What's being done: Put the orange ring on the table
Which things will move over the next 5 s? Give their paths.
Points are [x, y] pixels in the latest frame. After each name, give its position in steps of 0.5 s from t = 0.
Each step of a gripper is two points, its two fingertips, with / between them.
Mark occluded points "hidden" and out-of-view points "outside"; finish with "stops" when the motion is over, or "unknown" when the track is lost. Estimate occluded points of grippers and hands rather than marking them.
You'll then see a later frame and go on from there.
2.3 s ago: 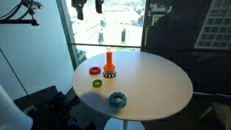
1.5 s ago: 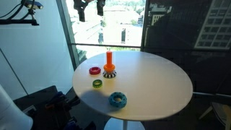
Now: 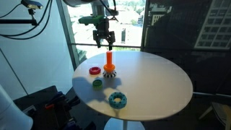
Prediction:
gripper: [110, 51]/[100, 48] [109, 56]/[100, 53] [109, 57]/[100, 54] [109, 63]/[101, 59] [107, 68]/[99, 64] [108, 71]/[100, 66] [108, 71]/[102, 66] [110, 70]/[104, 65] [111, 71]/[105, 66] stops

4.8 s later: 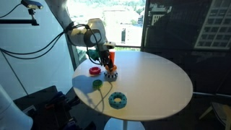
orange ring: [111, 68] [112, 68] [113, 67] [114, 65] [115, 61] [115, 55] [113, 51] [110, 47] [107, 51] [104, 59] [102, 67]
gripper: [111, 72]/[106, 67] [113, 71]/[107, 67] [113, 71]/[109, 67] [115, 69]/[110, 66] [116, 65]/[112, 61] [116, 59]/[112, 55] [116, 54]/[111, 50] [111, 50]/[107, 47] [107, 54]/[102, 51] [105, 62]/[99, 58] [103, 70]/[97, 66]

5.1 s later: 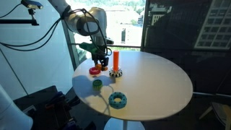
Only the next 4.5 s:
orange ring: [101, 68] [100, 70] [99, 73] [99, 77] stops
gripper: [103, 71]/[97, 67] [101, 75]/[94, 72] [103, 77]/[95, 74] [103, 77]/[94, 74] [102, 77]/[93, 74] [100, 73]/[91, 69] [100, 62]/[92, 59] [100, 51]/[93, 48] [98, 41]/[92, 39] unknown

